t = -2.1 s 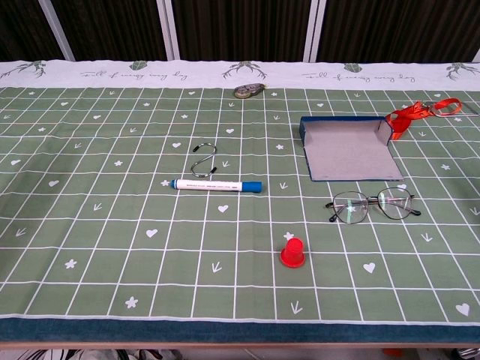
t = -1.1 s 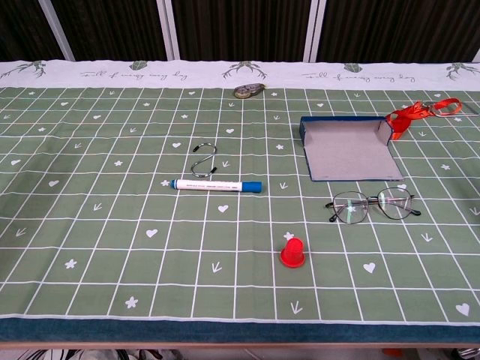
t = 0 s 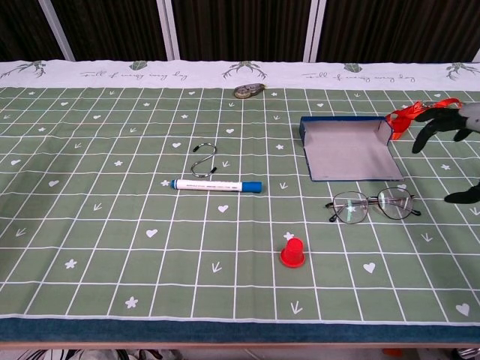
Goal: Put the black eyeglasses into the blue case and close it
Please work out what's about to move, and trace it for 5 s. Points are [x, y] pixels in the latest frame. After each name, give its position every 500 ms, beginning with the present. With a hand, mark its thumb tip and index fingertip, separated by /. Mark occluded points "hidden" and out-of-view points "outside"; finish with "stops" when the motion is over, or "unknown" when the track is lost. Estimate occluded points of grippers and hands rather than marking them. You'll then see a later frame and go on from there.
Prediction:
black eyeglasses: [373, 205] [373, 205] [373, 205] [372, 205] [368, 197] [362, 168] [363, 140] [357, 135] [344, 138] stops
five-fingered robot hand: [445, 199]/[415, 151] [390, 201]/[377, 175] [377, 204]/[371, 188] [369, 201]/[369, 191] [365, 192]/[366, 189] [361, 164]/[362, 162] [361, 135]/[363, 133] [355, 131]/[356, 129] [343, 134]/[344, 133] [344, 134]/[339, 124] [360, 141]/[349, 113]

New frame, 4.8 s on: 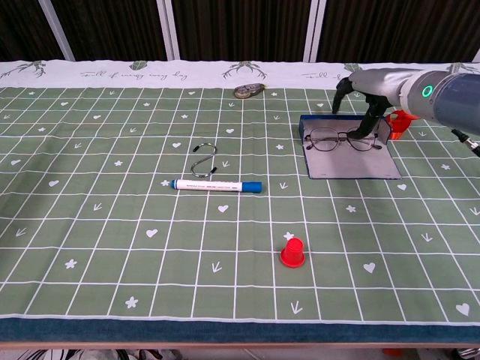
black eyeglasses: [343, 139] [343, 139] [343, 139] [343, 139] [343, 139] [346, 137] [347, 132] stops
five-fingered robot hand: [347, 135]/[335, 112] [378, 149]/[371, 114] [377, 166]/[374, 151] [374, 174]/[374, 172] [369, 170]/[372, 169] [368, 166]/[371, 165] [366, 157]/[369, 157] [364, 153]/[368, 151] [363, 162]/[362, 146] [371, 180]/[352, 136] [363, 183]/[345, 142]

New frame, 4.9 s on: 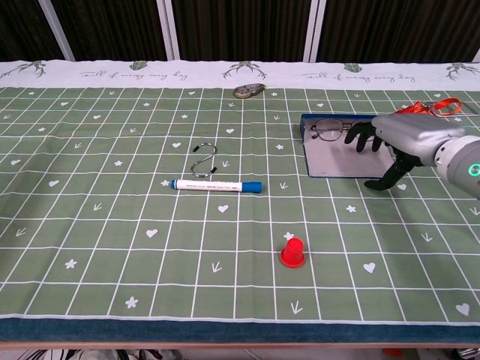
blue glasses case: [349, 146] [349, 146] [349, 145] [349, 143] [348, 135] [349, 132] [349, 132] [348, 133] [348, 134] [344, 138] [343, 142]
five-fingered robot hand: [365, 184]/[347, 142] [359, 182]/[341, 142] [356, 179]/[341, 145] [354, 175]/[341, 146] [351, 160]/[340, 140] [351, 143]/[341, 127] [347, 143]/[344, 132] [345, 143]/[344, 134] [344, 143]/[343, 134] [342, 139]/[342, 128] [345, 139]/[344, 129]

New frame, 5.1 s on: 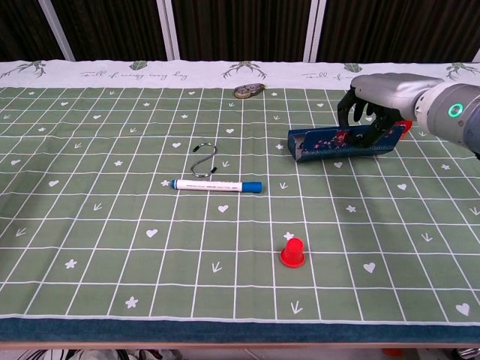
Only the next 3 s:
blue glasses case: [343, 142] [341, 139] [335, 134] [332, 136] [329, 139] stops
five-fingered robot hand: [346, 139]/[344, 130] [341, 128]/[339, 119] [334, 123]/[330, 112] [329, 126]/[323, 113] [329, 128]/[313, 106] [349, 120]/[329, 71] [361, 115]/[339, 49]

